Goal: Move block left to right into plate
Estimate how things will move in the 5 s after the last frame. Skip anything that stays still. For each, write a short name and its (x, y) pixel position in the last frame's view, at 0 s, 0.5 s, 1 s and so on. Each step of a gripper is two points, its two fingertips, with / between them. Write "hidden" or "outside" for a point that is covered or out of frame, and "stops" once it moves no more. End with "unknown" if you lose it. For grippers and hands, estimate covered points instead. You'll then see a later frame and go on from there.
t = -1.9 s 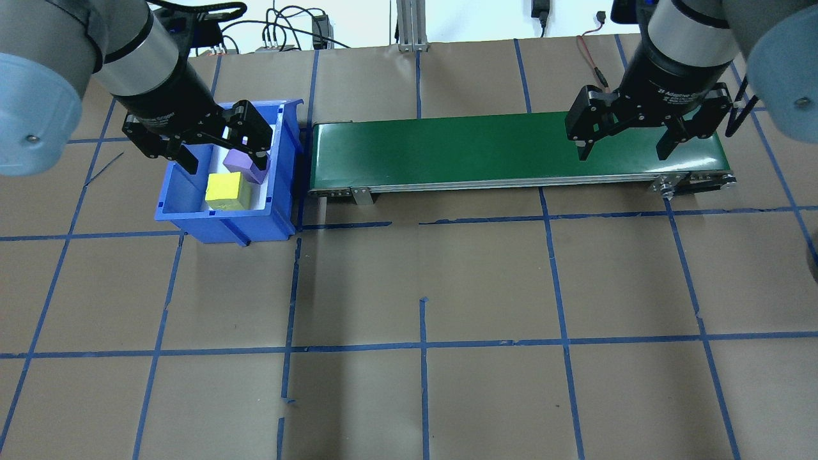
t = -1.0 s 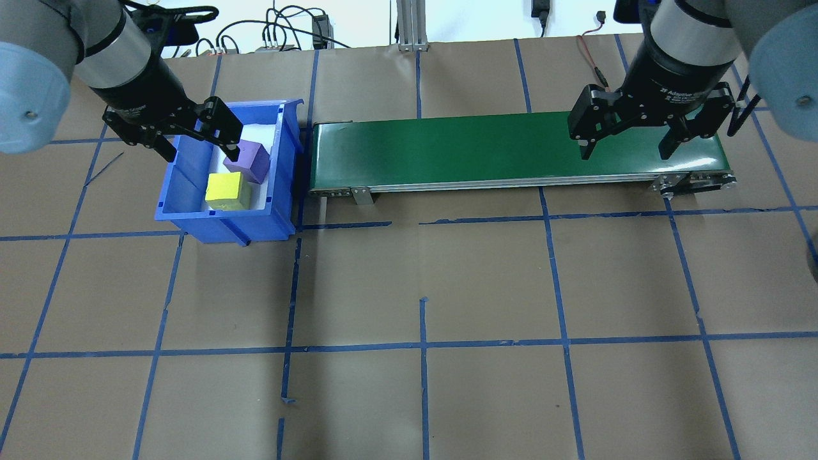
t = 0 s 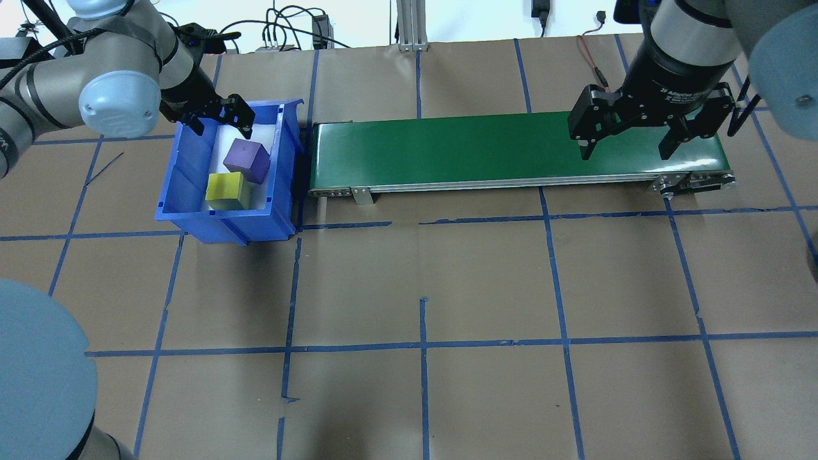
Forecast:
purple block: (247, 161) (247, 161) (247, 161) (246, 155) (242, 127) (282, 67) (343, 110) (353, 123) (344, 124) (353, 138) (368, 137)
left gripper: (199, 133)/(248, 137) (208, 140)/(254, 145) (215, 152)/(260, 159) (220, 152)/(260, 159) (216, 123)/(251, 130) (252, 67)/(291, 75) (317, 107)/(356, 114) (327, 119)/(364, 125) (322, 121)/(358, 128) (315, 125)/(364, 131) (300, 108)/(353, 112)

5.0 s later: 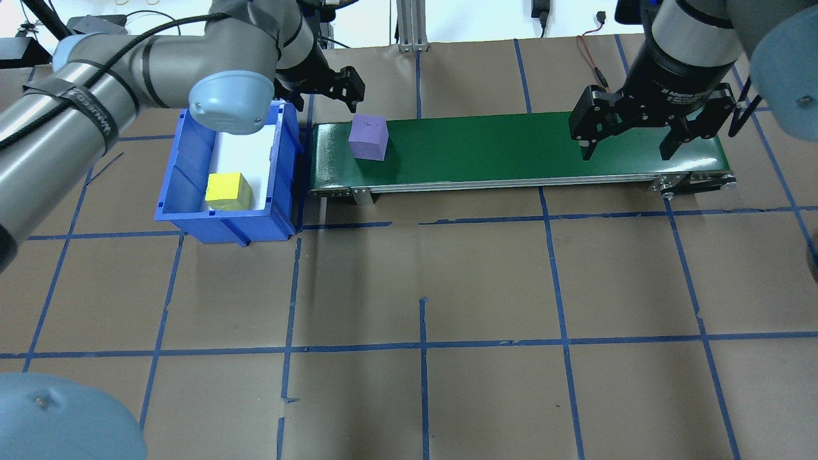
purple block: (368, 137) (385, 137) (400, 135) (417, 134) (436, 134) (453, 133) (470, 133) (483, 132) (502, 130) (516, 130) (536, 129)
yellow block: (227, 192) (227, 192) (227, 192) (227, 192) (227, 192) (227, 192) (227, 192) (227, 189) (227, 154) (243, 128) (314, 110)
left gripper: (299, 107)/(353, 111) (217, 107)/(273, 106) (187, 151)/(240, 150) (189, 178)/(241, 176) (193, 193)/(244, 190) (199, 197)/(247, 193) (205, 195)/(251, 192) (206, 186)/(248, 186) (203, 143)/(241, 145) (218, 114)/(257, 117) (288, 98)/(330, 99)
right gripper: (587, 158)/(666, 158) (597, 153)/(677, 154) (654, 128)/(735, 134) (687, 110)/(756, 121) (690, 100)/(750, 113) (671, 92)/(724, 106) (663, 90)/(714, 105) (655, 88)/(704, 104) (640, 93)/(684, 109) stops

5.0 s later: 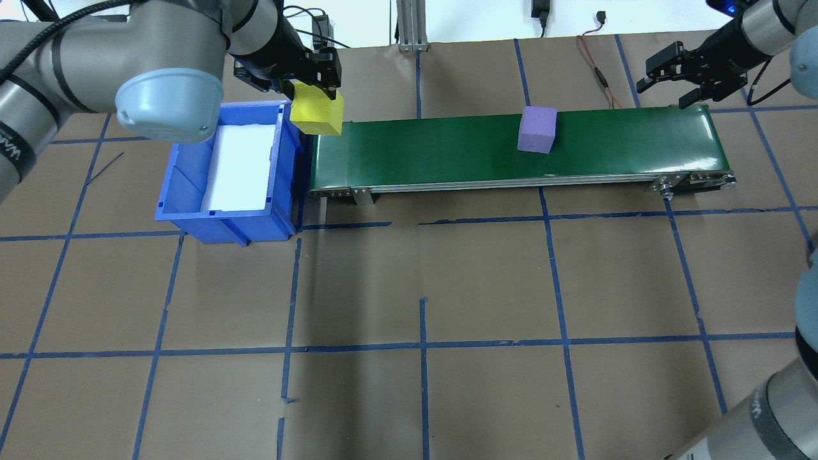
purple block: (537, 129) (556, 128) (572, 127) (587, 126) (607, 125) (625, 125) (644, 124) (660, 124) (681, 122) (793, 138) hidden
yellow block: (317, 110) (337, 135) (340, 148) (346, 149) (368, 149) (386, 148) (404, 148) (420, 147) (435, 146) (456, 145) (474, 144)
left gripper: (290, 97)/(332, 98) (313, 121)/(352, 124) (317, 133)/(355, 137) (314, 131)/(356, 133) (292, 115)/(348, 116) (234, 138)/(303, 138) (184, 162)/(259, 162) (170, 161)/(247, 161) (172, 169)/(249, 168) stops
right gripper: (638, 89)/(681, 106) (634, 96)/(678, 113) (633, 102)/(676, 119) (634, 104)/(676, 121) (634, 98)/(676, 117) (634, 97)/(676, 116) (635, 101)/(677, 120) (640, 113)/(683, 129) (664, 116)/(705, 120) outside outside

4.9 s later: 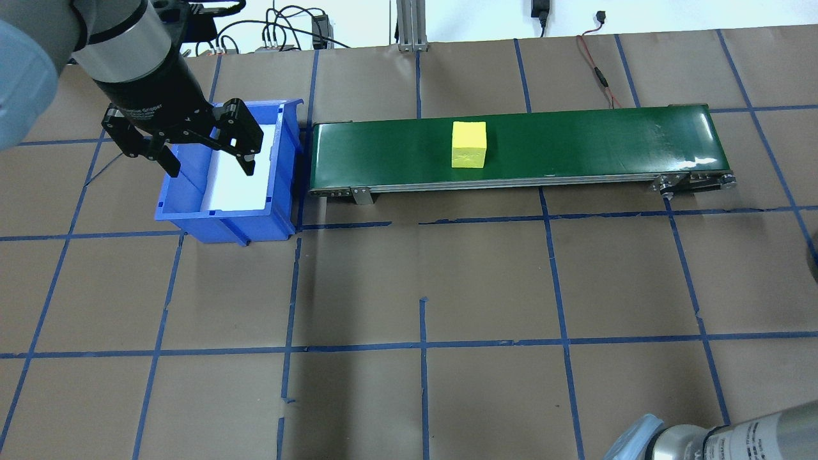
yellow block: (469, 144) (487, 144) (504, 143) (522, 142) (538, 141) (557, 141) (574, 139) (592, 138) (608, 138) (628, 137) (646, 137)
right gripper: outside outside outside (814, 138)/(817, 143) (766, 124)/(797, 130) (680, 116)/(721, 126) (657, 116)/(693, 130) (656, 109)/(692, 123) (651, 103)/(687, 117) (641, 107)/(678, 121) (640, 112)/(679, 128)

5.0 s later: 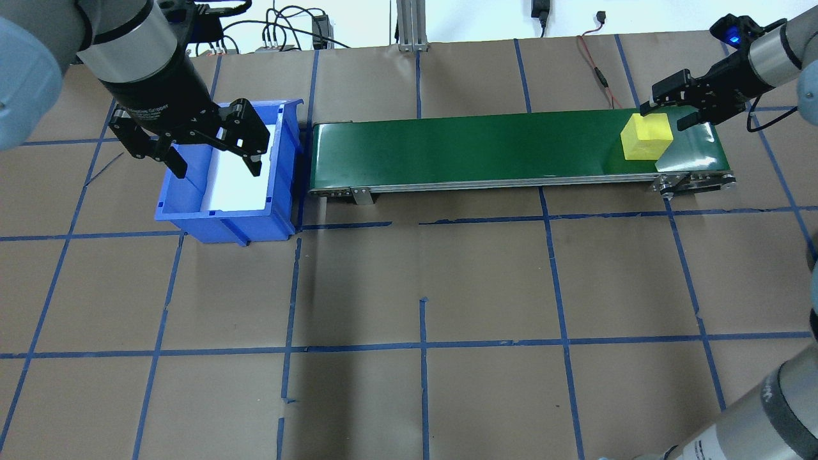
yellow block: (647, 137) (665, 137) (679, 137) (716, 143) (794, 205) hidden hidden hidden hidden hidden hidden
right gripper: (640, 112)/(679, 128) (647, 120)/(689, 131) (652, 126)/(704, 130) (691, 139)/(741, 133) (783, 200)/(804, 195) outside outside outside outside outside outside

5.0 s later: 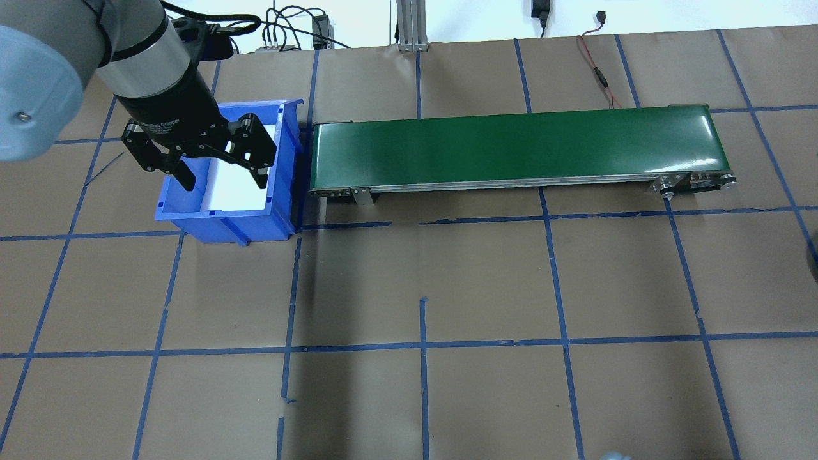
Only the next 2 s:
right gripper: outside (668, 129)/(748, 125) (562, 153)/(642, 150) stops

